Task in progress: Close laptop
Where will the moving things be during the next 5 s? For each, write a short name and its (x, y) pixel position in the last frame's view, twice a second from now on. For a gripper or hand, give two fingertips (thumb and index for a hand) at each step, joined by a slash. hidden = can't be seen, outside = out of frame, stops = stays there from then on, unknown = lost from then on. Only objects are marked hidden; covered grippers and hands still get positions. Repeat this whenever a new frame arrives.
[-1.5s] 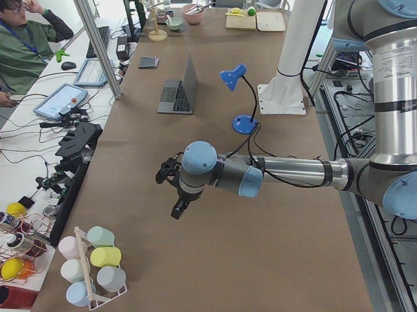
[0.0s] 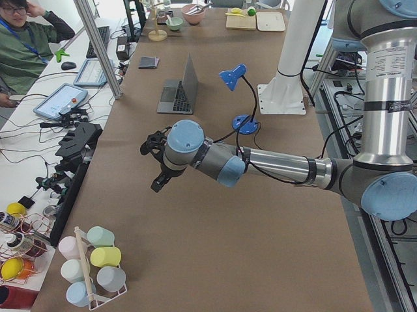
robot's left gripper: (159, 187)/(175, 169) (151, 168)/(168, 152) (153, 143)/(167, 128) (163, 129)/(173, 113) (172, 118)/(180, 104) (185, 106)/(187, 101) (197, 92)/(197, 92) (198, 83)/(198, 83) (197, 78)/(197, 78) (195, 79)/(195, 79) (191, 80)/(191, 80)
robot's right gripper: (204, 4)/outside (202, 4)/outside (197, 9)/(195, 5) (194, 18)/(195, 15) (195, 29)/(196, 26) (200, 37)/(200, 37) (204, 42)/(204, 42) (206, 49)/(206, 49) (205, 51)/(205, 51) (201, 53)/(201, 53) (198, 54)/(198, 54)

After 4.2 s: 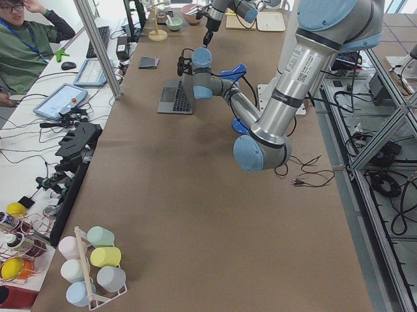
robot's left gripper: (197, 78)/(197, 78) (194, 79)/(194, 79) (189, 81)/(189, 81) (185, 83)/(185, 83) (180, 82)/(180, 82) (178, 83)/(178, 83) (177, 82)/(177, 82) (172, 85)/(172, 85) (165, 89)/(165, 89) (158, 94)/(158, 94) (155, 102)/(155, 102)
robot's right gripper: (203, 51)/(203, 51) (199, 54)/(199, 54) (198, 54)/(198, 54) (197, 56)/(197, 56) (195, 58)/(195, 58) (187, 58)/(187, 58) (182, 59)/(182, 59) (178, 64)/(178, 64) (174, 68)/(174, 68) (171, 72)/(171, 72) (168, 77)/(168, 77)

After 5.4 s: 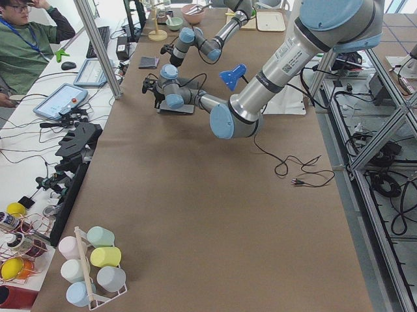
hand on the left: (12, 97)/(18, 103) (12, 97)/(18, 103) (12, 97)/(18, 103) (12, 97)/(18, 103) (12, 97)/(18, 103) (12, 97)/(18, 103) (16, 87)/(21, 93) (23, 72)/(26, 77) (49, 58)/(54, 61) (59, 53)/(64, 55) (59, 53)/(64, 55)
robot's left gripper: (156, 107)/(156, 107) (158, 109)/(158, 109) (160, 109)/(160, 109) (160, 109)/(160, 109) (159, 98)/(159, 98) (162, 86)/(162, 86) (164, 87)/(164, 87) (156, 112)/(156, 112) (157, 161)/(164, 151) (172, 207)/(180, 185) (182, 221)/(186, 198)
robot's right gripper: (168, 79)/(168, 79) (168, 81)/(168, 81) (168, 82)/(168, 82) (168, 82)/(168, 82) (165, 74)/(165, 74) (173, 53)/(173, 53) (183, 32)/(183, 32) (193, 16)/(193, 16) (207, 1)/(207, 0) (218, 2)/outside (221, 4)/outside

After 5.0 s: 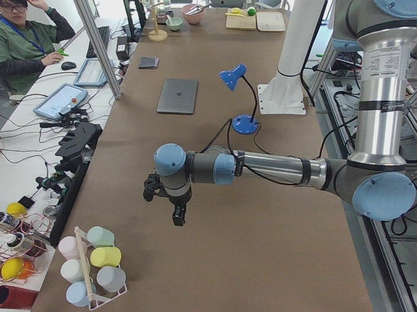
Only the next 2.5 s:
robot's left gripper: (182, 221)/(187, 199) (184, 223)/(188, 200) (184, 220)/(188, 197) (190, 225)/(194, 202) (194, 228)/(197, 205) (195, 229)/(198, 205)

